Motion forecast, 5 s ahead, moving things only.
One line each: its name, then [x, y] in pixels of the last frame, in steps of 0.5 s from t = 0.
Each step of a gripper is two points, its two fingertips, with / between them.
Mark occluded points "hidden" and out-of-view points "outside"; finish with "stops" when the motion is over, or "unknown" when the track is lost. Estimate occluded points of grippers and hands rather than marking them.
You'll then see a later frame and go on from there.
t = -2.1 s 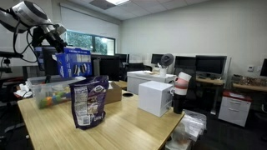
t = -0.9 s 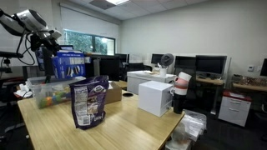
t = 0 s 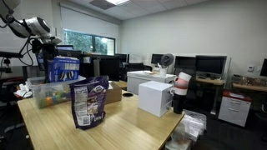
blue Oreo box: [64, 70] [63, 69] [63, 67] [63, 64] [64, 63] [63, 63] [62, 63] [62, 64] [61, 66] [60, 67] [59, 69]
gripper: [60, 67]/[60, 67] [59, 66]/[59, 66] [60, 64]/[60, 64] [60, 62]/[60, 62] [60, 60]/[60, 60] [60, 60]/[60, 61] [60, 60]/[59, 60] [60, 60]/[60, 60] [58, 64]/[58, 64] [57, 64]/[57, 64] [56, 66]/[56, 66]

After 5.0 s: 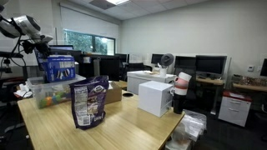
blue Oreo box: [59, 69] [59, 73] [61, 74] [63, 74] [63, 75] [63, 74] [63, 73] [63, 73] [63, 74] [63, 76] [63, 77]
gripper: [56, 66]/[56, 66] [56, 68]/[56, 68] [59, 69]/[59, 69] [62, 70]/[62, 70] [63, 70]/[63, 70] [63, 69]/[63, 69] [63, 67]/[63, 67] [63, 67]/[63, 67] [61, 68]/[61, 68] [61, 69]/[61, 69] [62, 71]/[62, 71]

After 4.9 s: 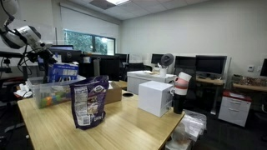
blue Oreo box: [63, 77] [63, 78] [63, 79] [63, 80] [64, 81] [63, 82] [62, 83] stops
gripper: [62, 70]/[62, 70] [61, 72]/[61, 72] [61, 73]/[61, 73] [62, 74]/[62, 74] [63, 75]/[63, 75] [63, 75]/[63, 75] [60, 76]/[60, 76] [59, 77]/[59, 77] stops

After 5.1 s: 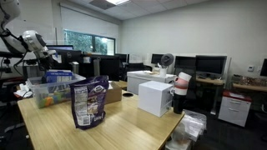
gripper: [58, 78]/[58, 78] [60, 78]/[60, 78] [62, 78]/[62, 78] [61, 78]/[61, 78] [61, 78]/[61, 78] [60, 78]/[60, 78] [59, 78]/[59, 78] [59, 78]/[58, 77] [59, 77]/[59, 76] [60, 73]/[59, 73] [62, 67]/[60, 67]

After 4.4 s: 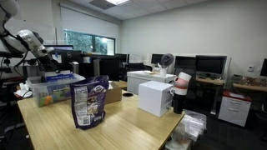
gripper: [60, 74]/[59, 74] [61, 68]/[60, 68] [62, 66]/[61, 66] [61, 69]/[60, 69] [60, 74]/[59, 74] [58, 76]/[58, 76] [57, 77]/[57, 77] [57, 78]/[57, 78] [57, 79]/[56, 77] [58, 80]/[56, 76] [58, 77]/[56, 74]

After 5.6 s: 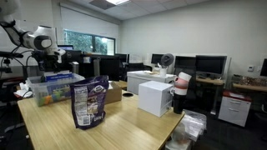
gripper: [56, 75]/[55, 74] [54, 74]/[54, 74] [54, 75]/[54, 75] [54, 76]/[54, 76] [54, 76]/[54, 76] [54, 77]/[54, 77] [54, 77]/[53, 76] [59, 72]/[53, 71] [61, 67]/[54, 66] [64, 67]/[60, 67] [65, 72]/[63, 71]

